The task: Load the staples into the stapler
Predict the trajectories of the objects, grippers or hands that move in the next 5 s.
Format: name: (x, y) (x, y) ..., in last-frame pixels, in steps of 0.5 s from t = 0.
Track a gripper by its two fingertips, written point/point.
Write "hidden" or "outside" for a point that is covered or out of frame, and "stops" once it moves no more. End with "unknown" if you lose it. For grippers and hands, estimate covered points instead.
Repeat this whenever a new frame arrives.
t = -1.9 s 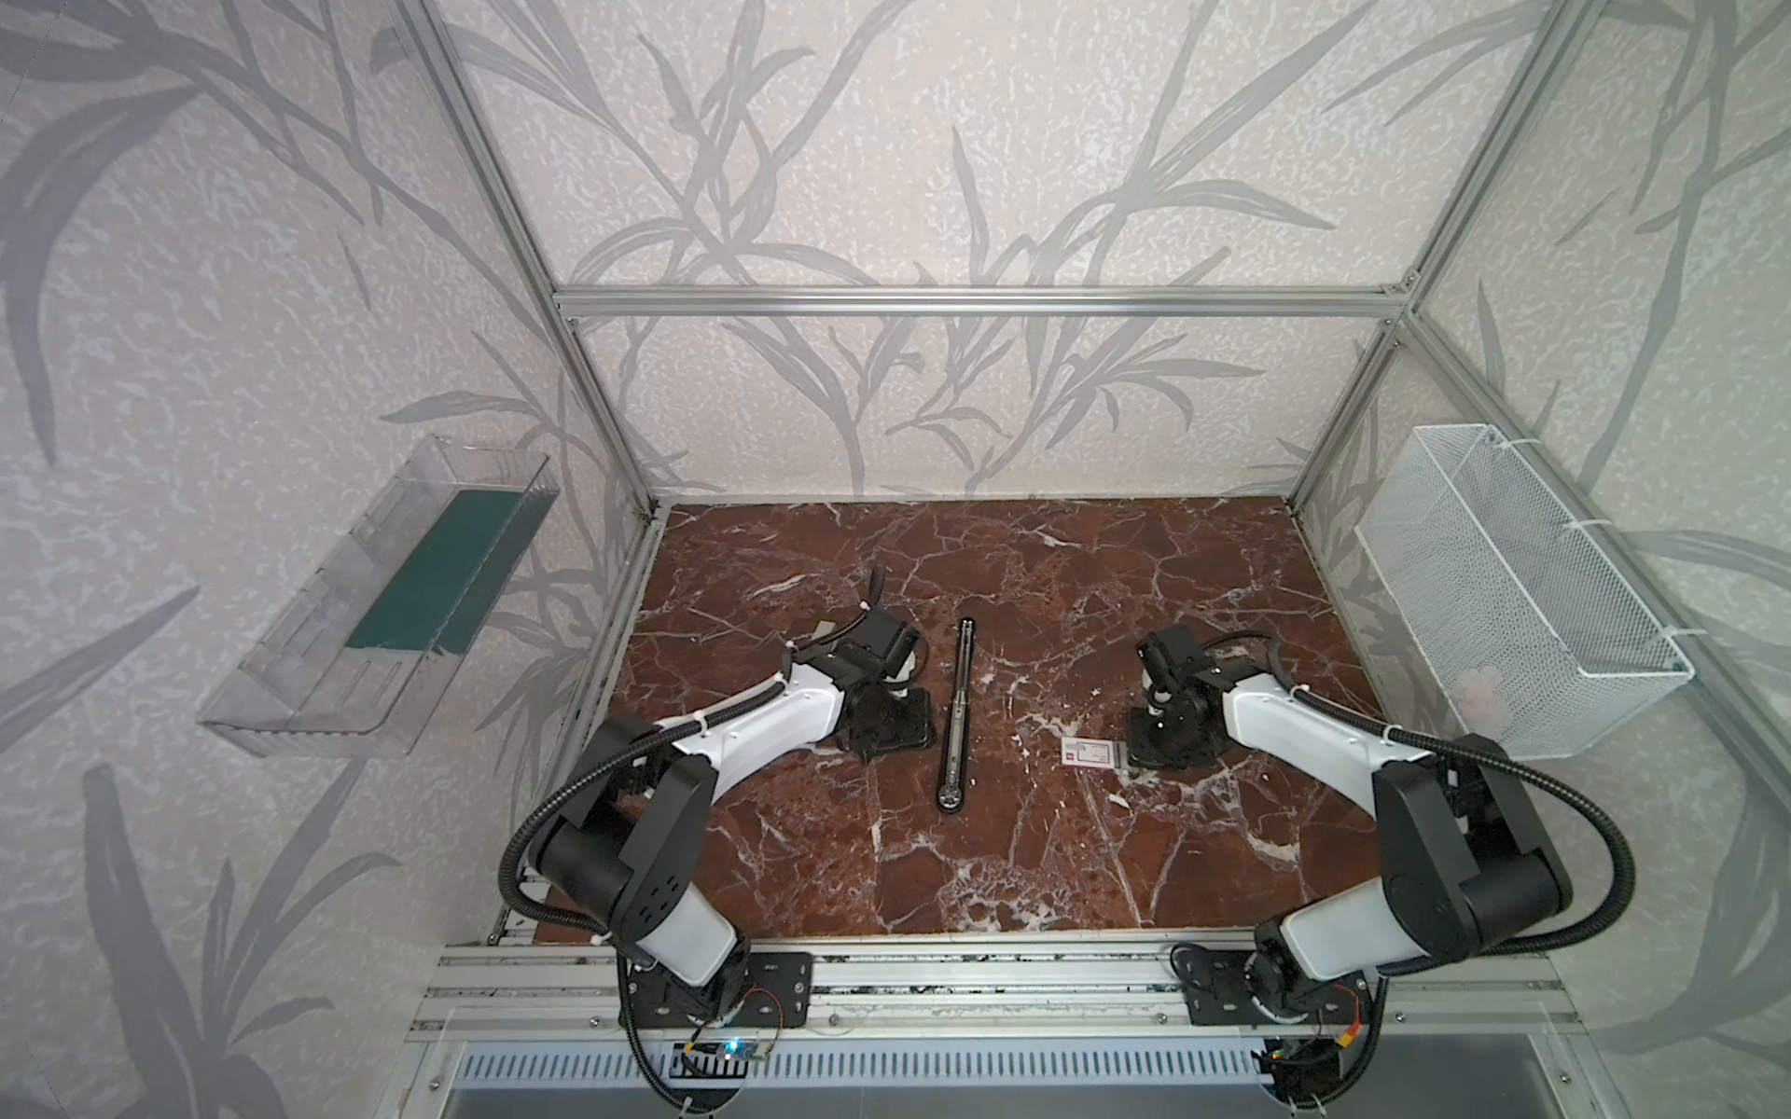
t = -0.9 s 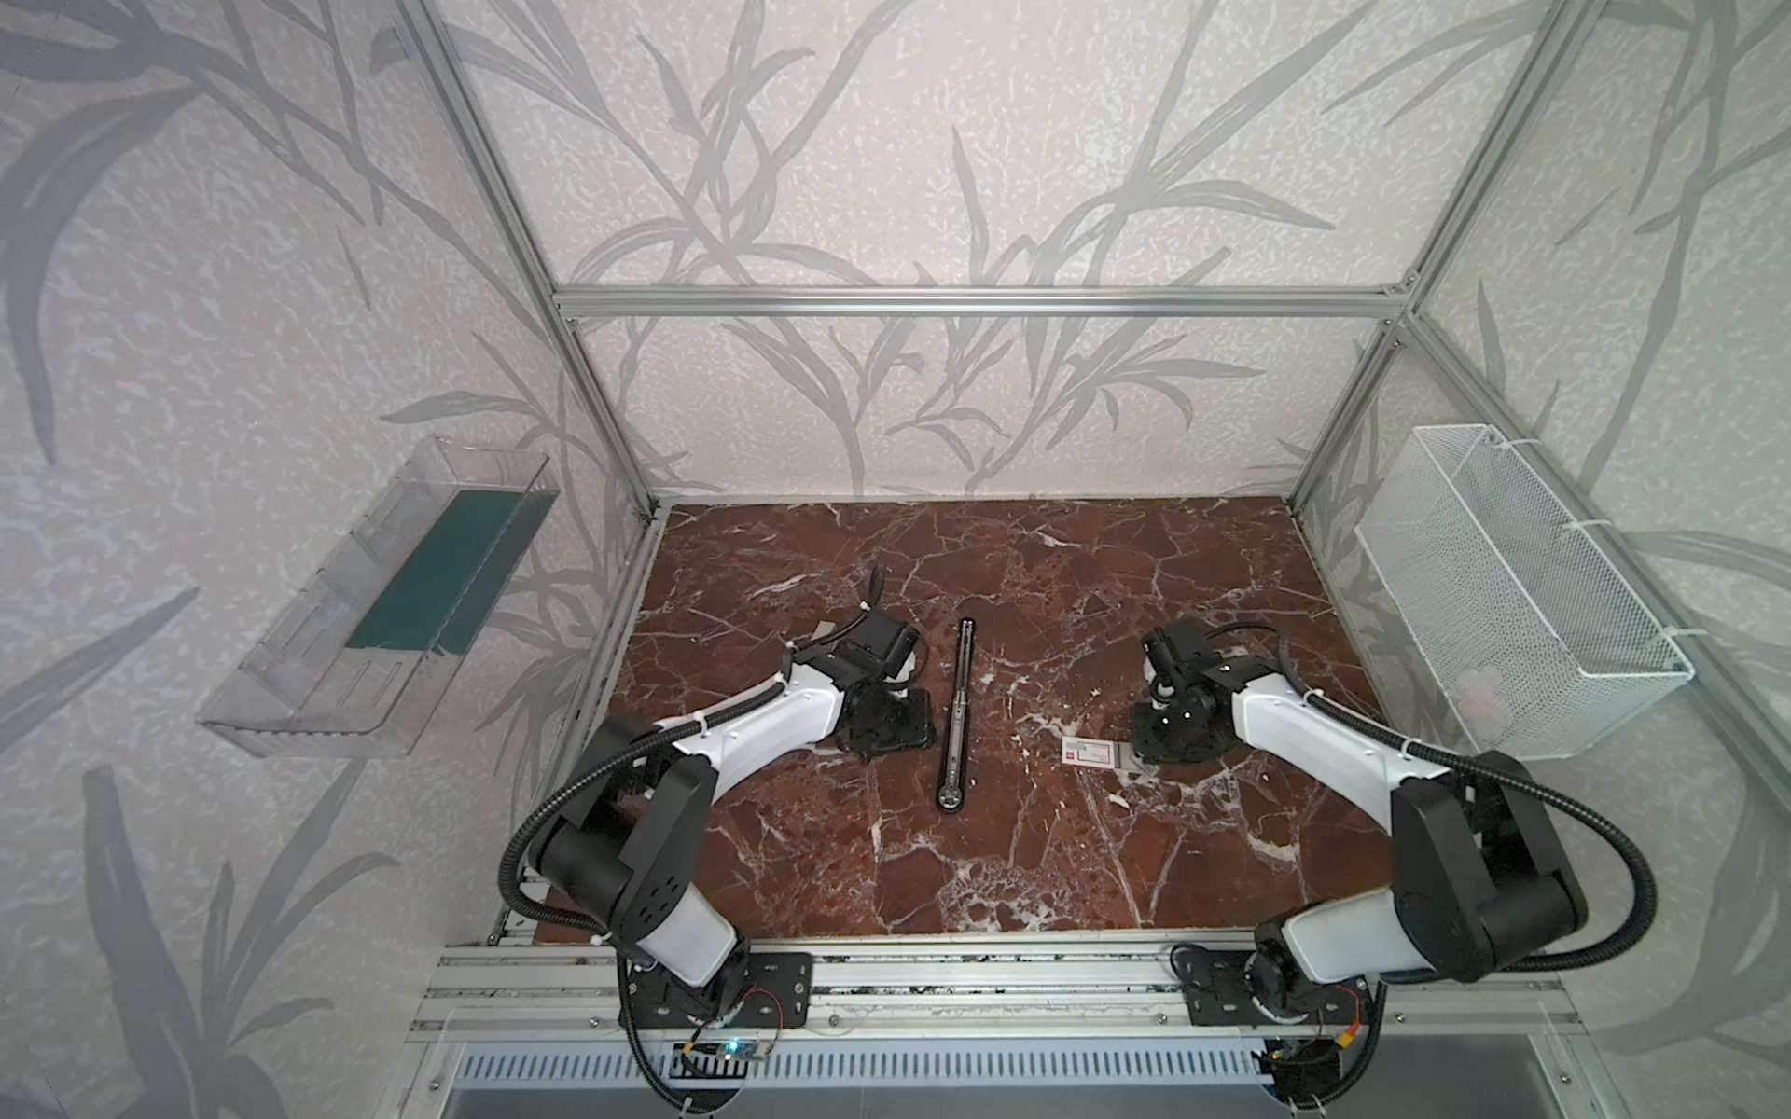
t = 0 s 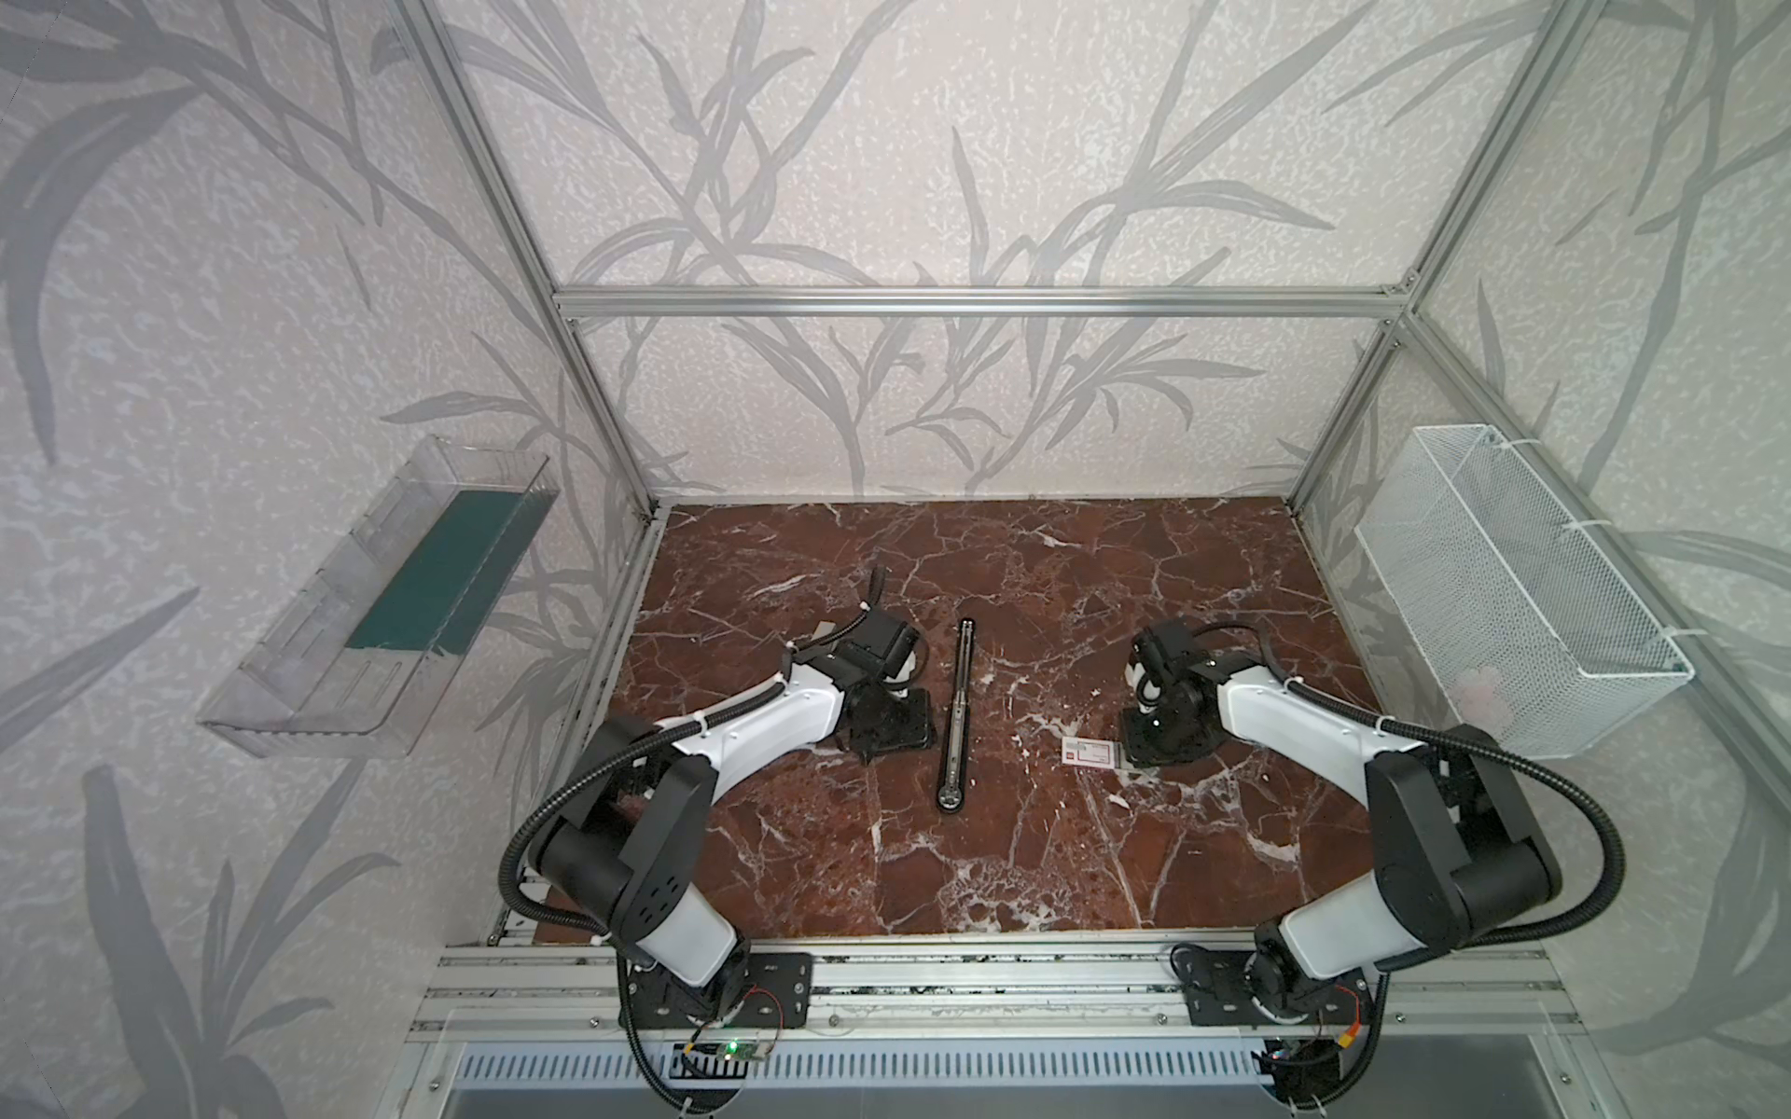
left gripper: (926, 739)/(870, 750) (926, 739)/(870, 750) (926, 739)/(870, 750) (926, 739)/(870, 750) (926, 739)/(870, 750) (932, 743)/(877, 753) (943, 753)/(888, 760) (959, 761)/(903, 768) (946, 747)/(888, 758) (935, 739)/(876, 750) (933, 740)/(874, 751)
right gripper: (1128, 753)/(1130, 767) (1122, 750)/(1128, 764) (1122, 752)/(1129, 764) (1122, 754)/(1130, 764) (1122, 755)/(1128, 764) (1119, 729)/(1125, 737) (1114, 705)/(1120, 714) (1086, 686)/(1089, 694) (1072, 687)/(1075, 695) (1089, 722)/(1095, 729) (1093, 746)/(1102, 750)

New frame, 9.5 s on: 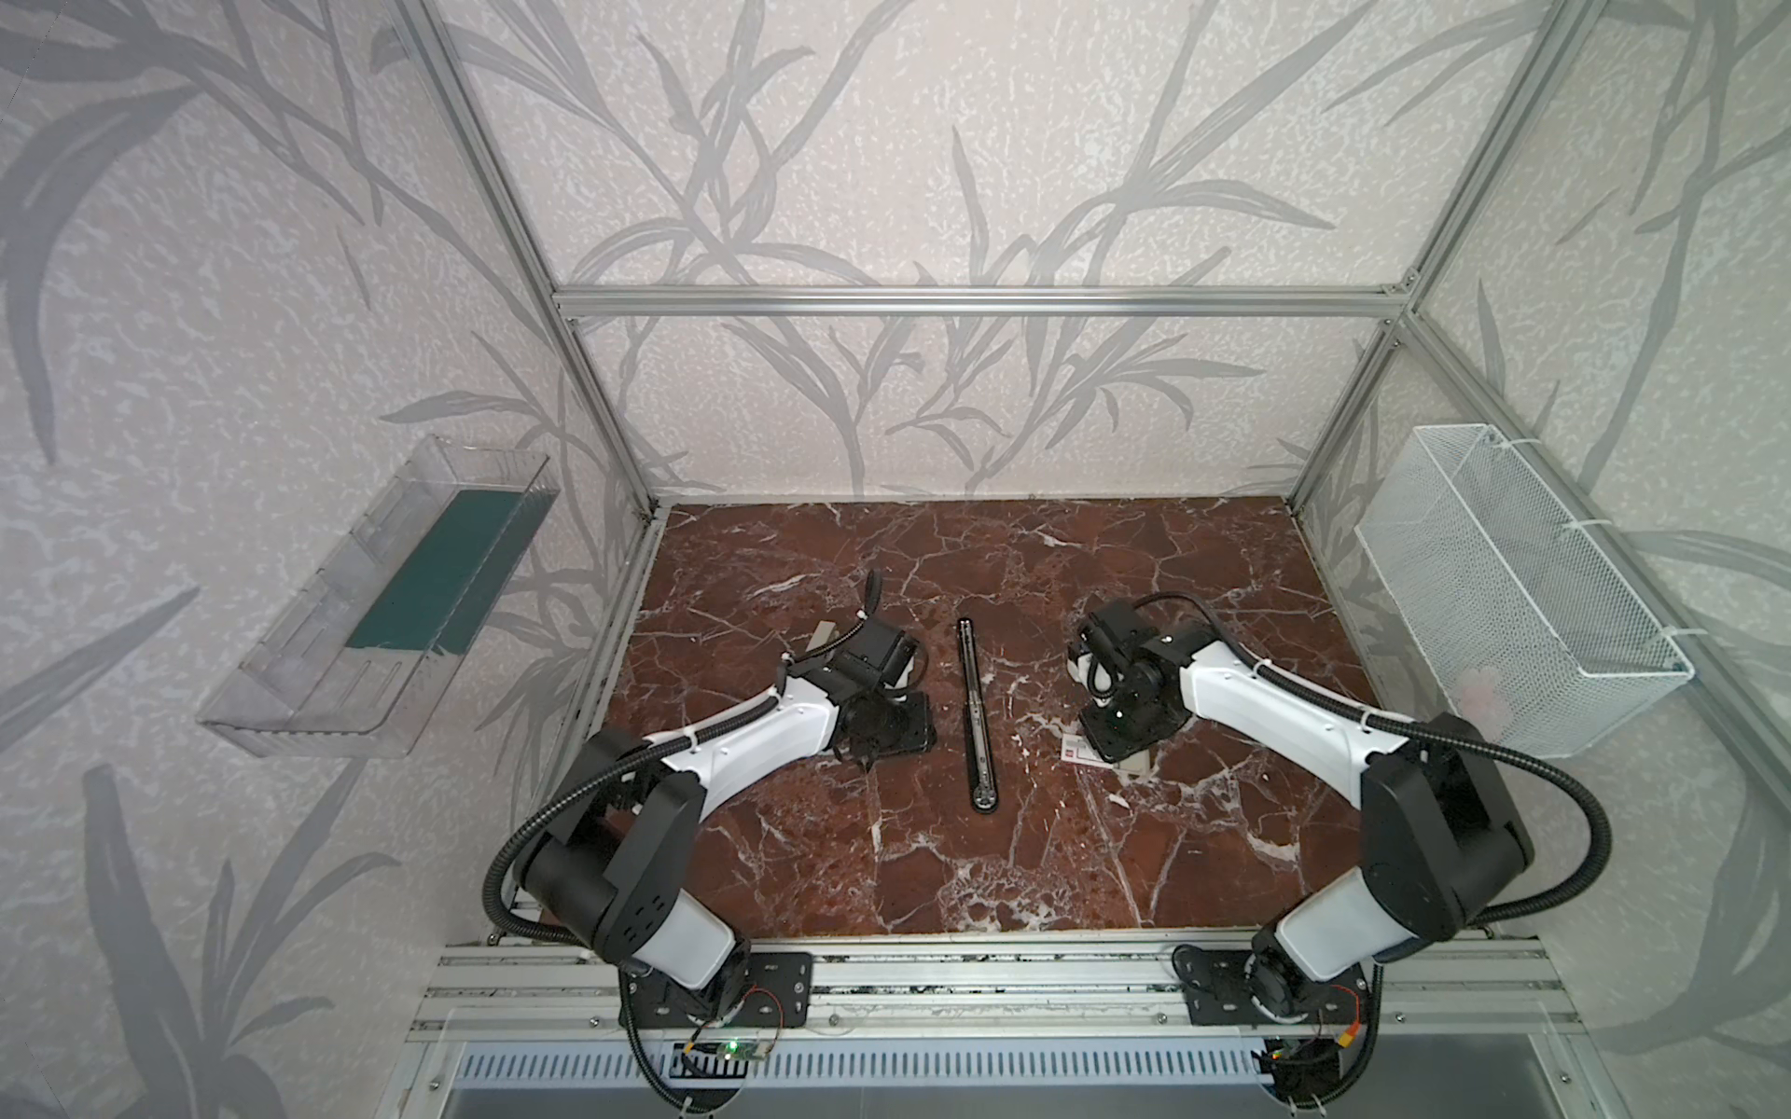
left gripper: (926, 744)/(868, 755) (944, 750)/(887, 761) (963, 755)/(906, 767) (934, 758)/(874, 775) (905, 762)/(843, 786) stops
right gripper: (1103, 758)/(1108, 761) (1076, 745)/(1082, 748) (1050, 731)/(1056, 736) (1016, 726)/(1021, 732) (986, 729)/(994, 733) stops

